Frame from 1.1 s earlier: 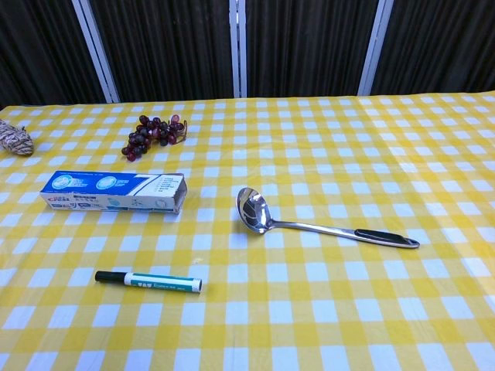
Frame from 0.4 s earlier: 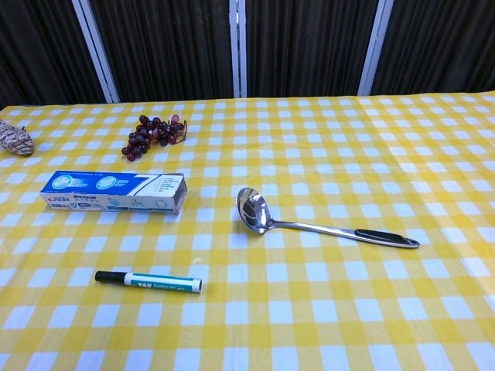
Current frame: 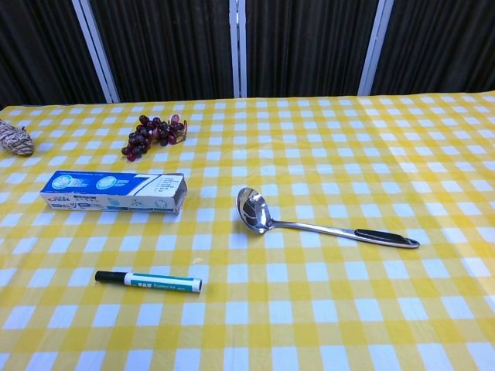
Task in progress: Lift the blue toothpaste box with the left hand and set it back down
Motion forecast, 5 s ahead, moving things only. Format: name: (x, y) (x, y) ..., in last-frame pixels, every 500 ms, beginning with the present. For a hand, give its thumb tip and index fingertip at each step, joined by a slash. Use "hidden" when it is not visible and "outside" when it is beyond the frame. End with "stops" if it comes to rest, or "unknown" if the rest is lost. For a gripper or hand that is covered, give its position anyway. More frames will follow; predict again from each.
blue toothpaste box: (114, 192) (114, 192) (114, 192) (114, 192) (114, 194) (113, 164) (101, 110) (104, 48) (159, 6) (154, 25) (134, 111)
blue and white toothpaste tube: hidden hidden hidden hidden hidden hidden hidden (199, 126) (172, 150) (158, 165) (158, 165)
left robot hand: outside (0, 164)/(26, 90) (48, 192)/(91, 132) (72, 211)/(106, 163) (87, 209)/(104, 177) (87, 178)/(100, 148) (73, 117)/(92, 85) (64, 46)/(87, 13) outside outside (90, 105)/(117, 51)

